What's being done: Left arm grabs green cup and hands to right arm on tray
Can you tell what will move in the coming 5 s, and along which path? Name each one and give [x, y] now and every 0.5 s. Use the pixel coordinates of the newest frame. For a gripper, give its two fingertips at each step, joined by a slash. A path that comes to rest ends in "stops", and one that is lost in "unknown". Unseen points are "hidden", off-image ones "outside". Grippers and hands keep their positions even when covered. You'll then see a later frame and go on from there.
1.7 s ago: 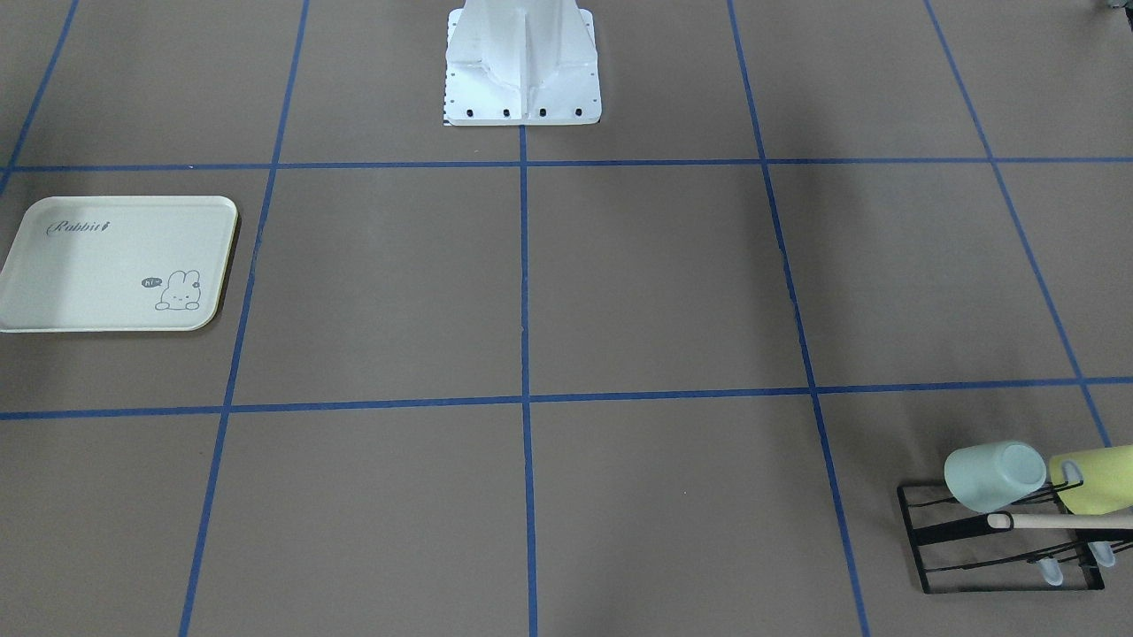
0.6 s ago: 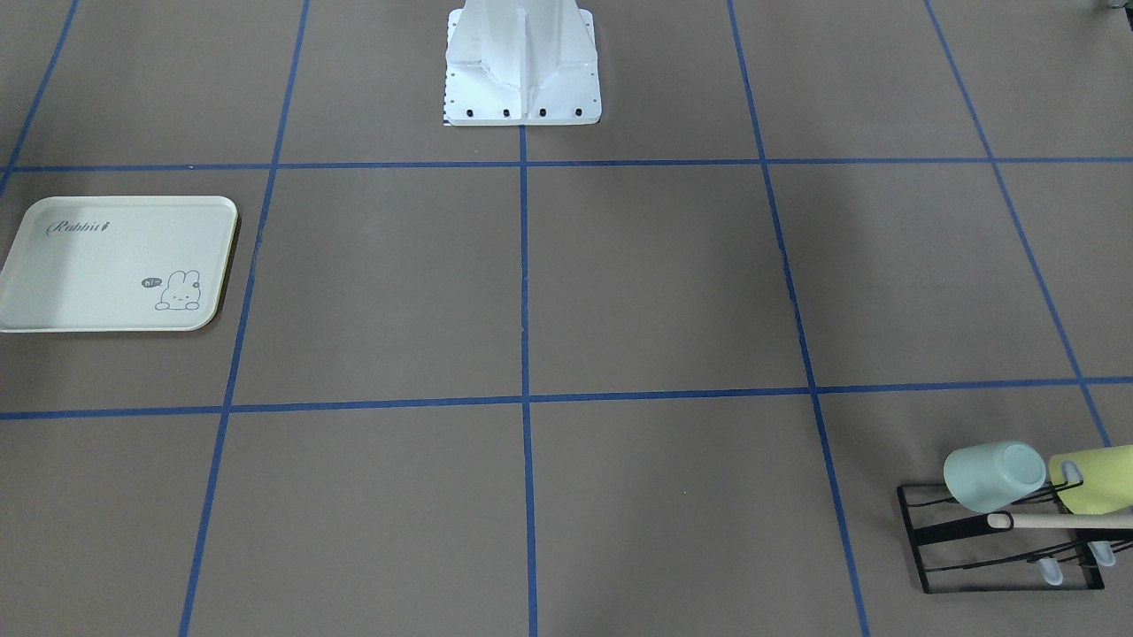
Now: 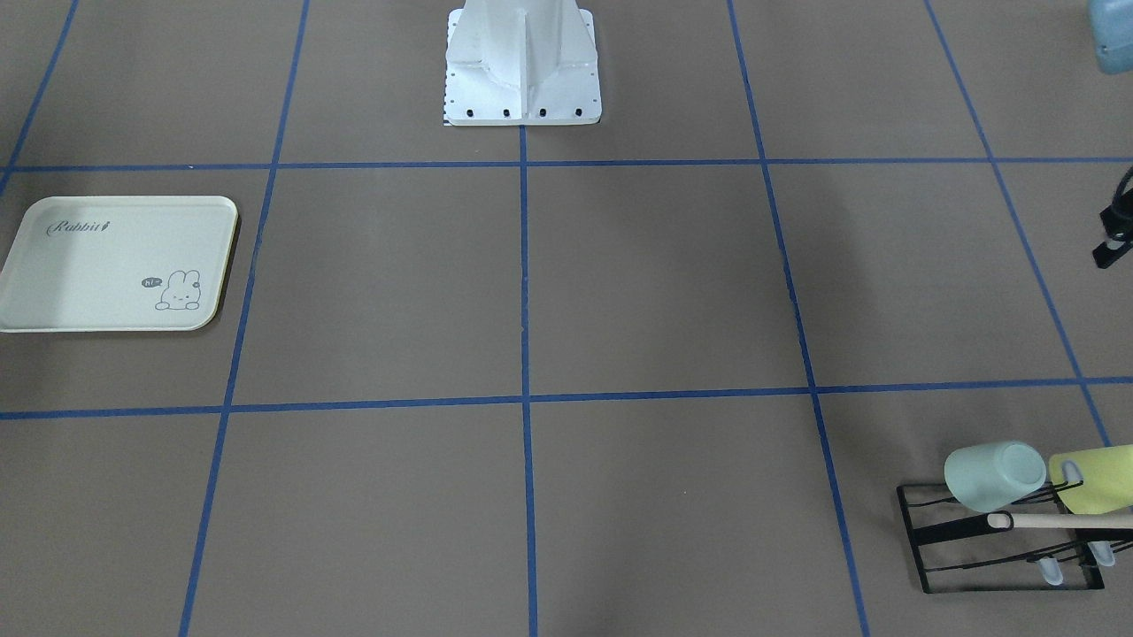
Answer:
robot's left gripper: outside/[1101, 262] [1070, 315]/[993, 306] [1070, 360]/[997, 361] [1096, 370]/[1026, 380] [1053, 381]/[987, 397] [1036, 389]/[970, 408] [1024, 408]/[959, 426] [1012, 427]/[944, 443] [1015, 434]/[940, 445] [1028, 428]/[953, 440] [1031, 436]/[956, 448]

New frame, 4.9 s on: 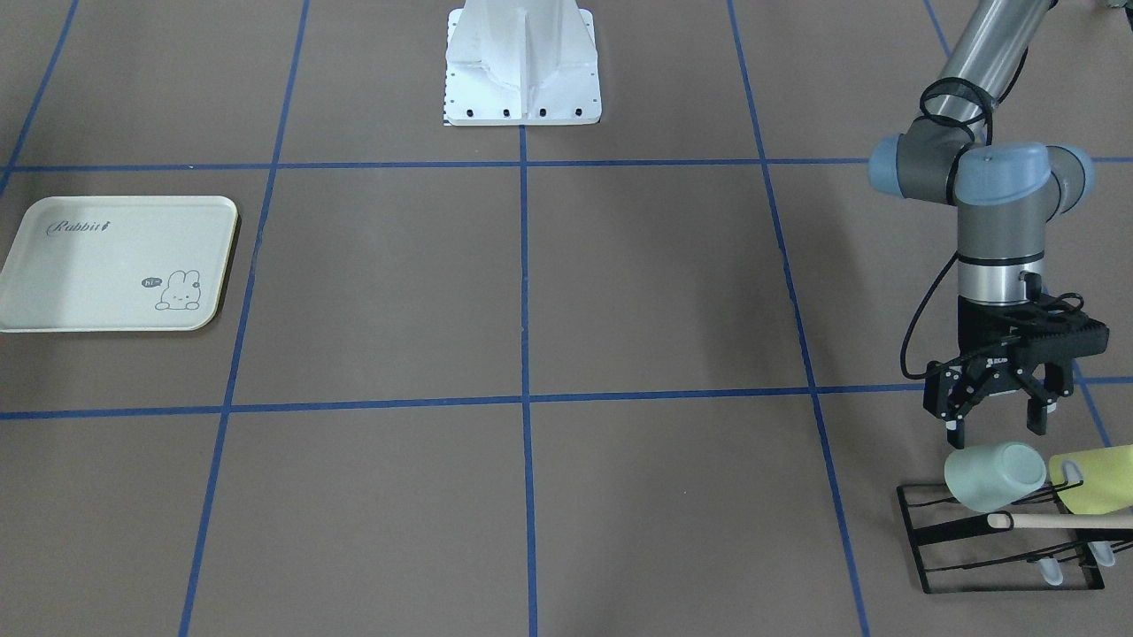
robot's left gripper: [1030, 433]/[955, 445] [1036, 449]/[962, 462] [1041, 463]/[967, 477] [1039, 471]/[965, 485] [1042, 474]/[968, 488] [1043, 476]/[973, 490] [1041, 481]/[979, 492] [1041, 485]/[990, 496] [1058, 488]/[1006, 500] stops

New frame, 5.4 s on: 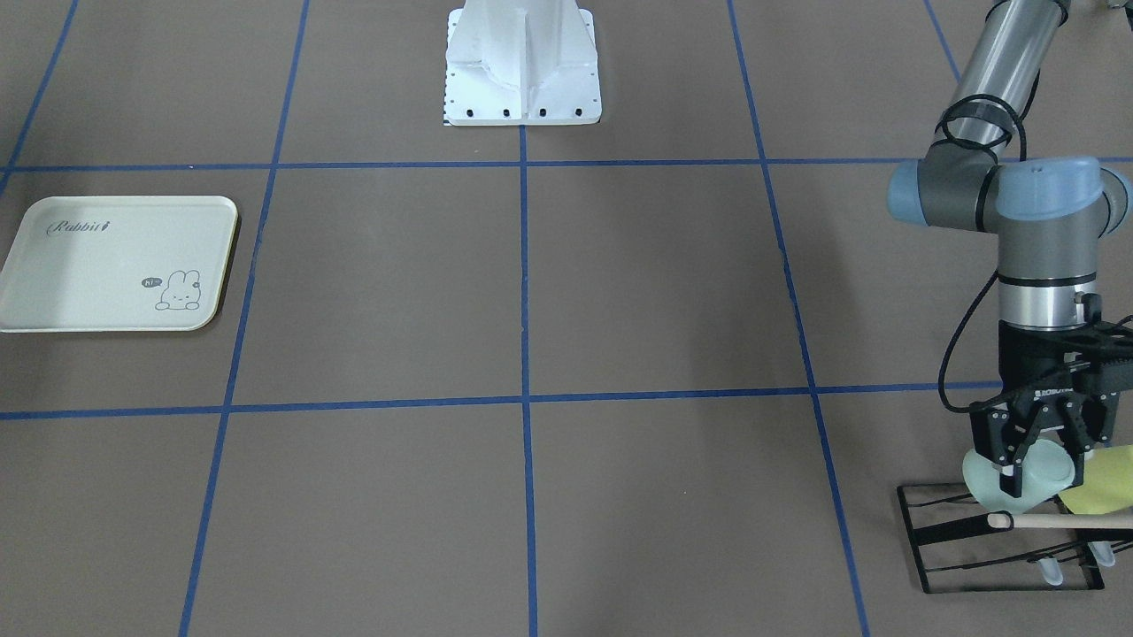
pale green cup: [1018, 474] [1033, 474] [1048, 474] [1054, 470] [1060, 467] [951, 448] [792, 422] [643, 379] [510, 310] [462, 285] [453, 279]
robot's left gripper: [1065, 483]/[1011, 493] [1090, 486]/[1034, 495] [1104, 482]/[1046, 491] outside/[1077, 482] [1114, 471]/[1061, 487] [962, 460]/[930, 479] [796, 425]/[778, 444] [648, 380]/[635, 392] [532, 321]/[523, 326] [475, 288]/[472, 291] [474, 289]/[471, 292]

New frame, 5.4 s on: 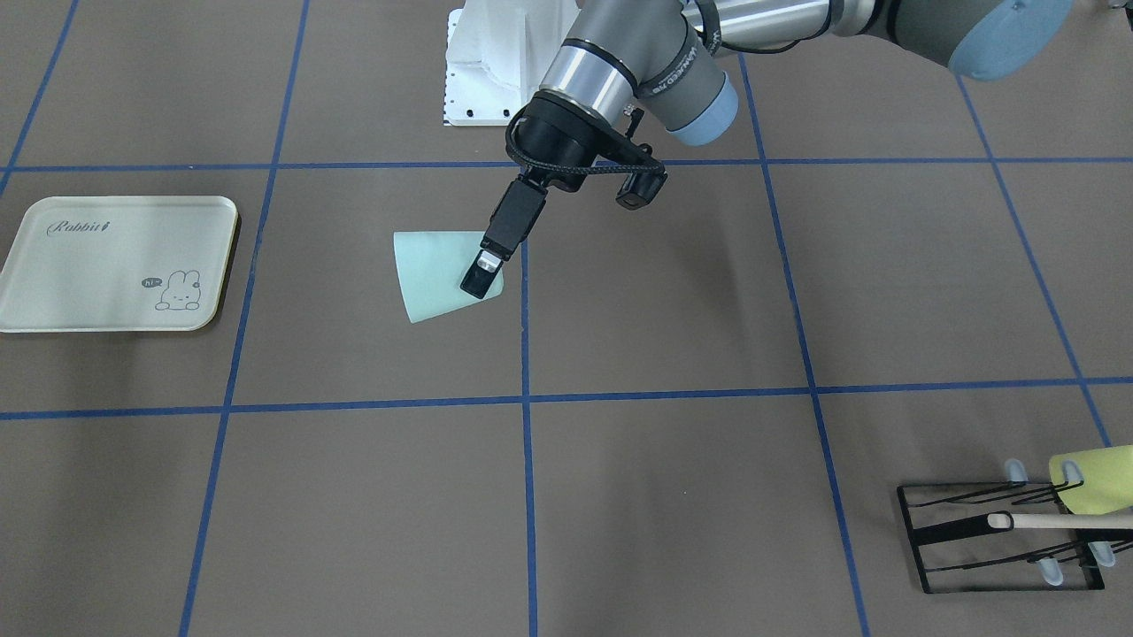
pale green cup: [446, 274] [442, 256] [438, 237] [481, 243] [588, 281] [597, 274] [605, 267] [600, 256] [594, 244] [588, 232] [571, 222]
robot's left gripper: [476, 290]/[473, 294] [468, 281]/[466, 283] [447, 251]/[446, 250] [500, 271]/[499, 275] [604, 302]/[614, 314] [610, 298]/[625, 314] [616, 289]/[632, 305] [608, 263]/[630, 282] [600, 257]/[620, 277] [597, 253]/[616, 273] [580, 236]/[595, 256]
robot's right gripper: outside [147, 379]/[89, 402] [266, 314]/[225, 344] [317, 274]/[278, 311] [398, 229]/[357, 275] [488, 188]/[451, 241] [504, 160]/[476, 220] [506, 162]/[480, 220] [507, 166]/[483, 220] stops

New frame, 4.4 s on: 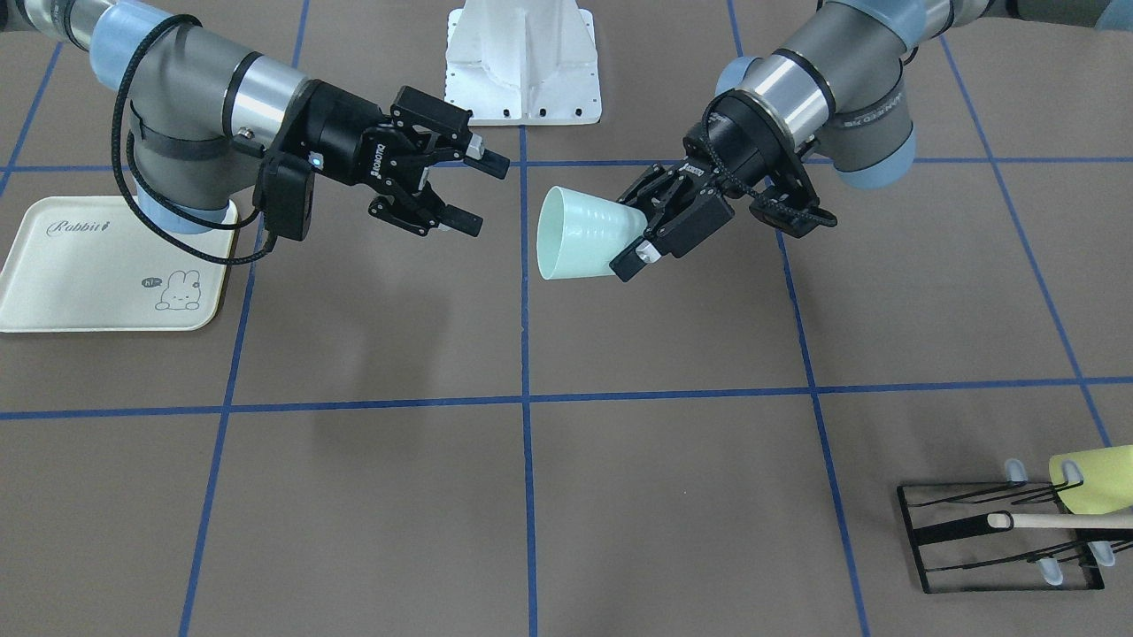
pale green cup: [589, 234] [573, 223] [556, 213] [541, 203] [538, 197] [535, 192] [532, 187] stops
robot's left gripper: [598, 254]/[616, 274] [582, 238]/[598, 257] [566, 227]/[579, 247] [551, 219]/[562, 238] [554, 219]/[564, 239] [551, 211]/[561, 230] [539, 204]/[548, 224] stops
robot's right gripper: [508, 167]/[483, 221] [507, 173]/[483, 223] [504, 180]/[481, 227] [503, 184]/[480, 229] [505, 185]/[483, 228] [507, 191]/[488, 227] [507, 193]/[489, 227] [506, 204]/[497, 220] stops

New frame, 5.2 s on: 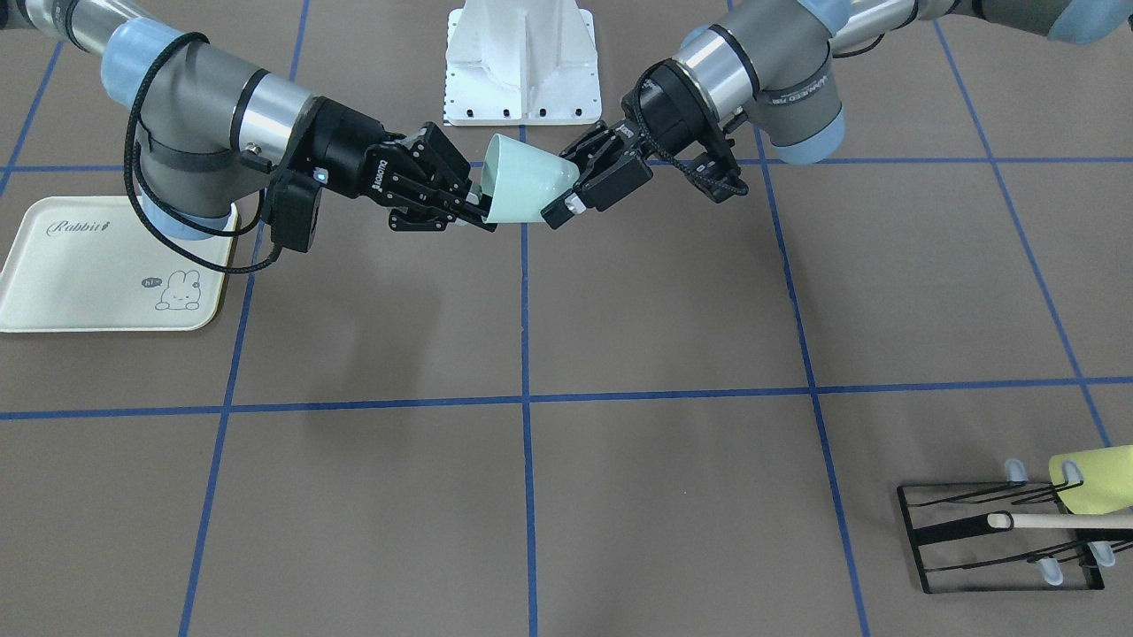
pale green cup: [528, 182] [526, 186] [523, 190] [513, 203] [458, 270] [317, 308] [175, 346] [92, 315] [35, 253] [57, 239] [81, 225]
robot's left gripper: [536, 200]/[546, 219] [538, 199]/[548, 221] [544, 194]/[558, 221] [547, 195]/[560, 222] [548, 197]/[562, 224] [553, 202]/[565, 226] [577, 224]/[573, 238] [620, 230]/[592, 234] [686, 250]/[640, 252] [717, 260]/[665, 264] [723, 262]/[670, 267]
robot's right gripper: [504, 209]/[500, 216] [503, 210]/[501, 215] [500, 214]/[498, 217] [492, 221]/[491, 223] [428, 292]/[426, 295] [267, 390]/[265, 392] [100, 374]/[97, 376] [22, 299]/[19, 300] outside [16, 239]/[12, 240] [44, 229]/[41, 230]

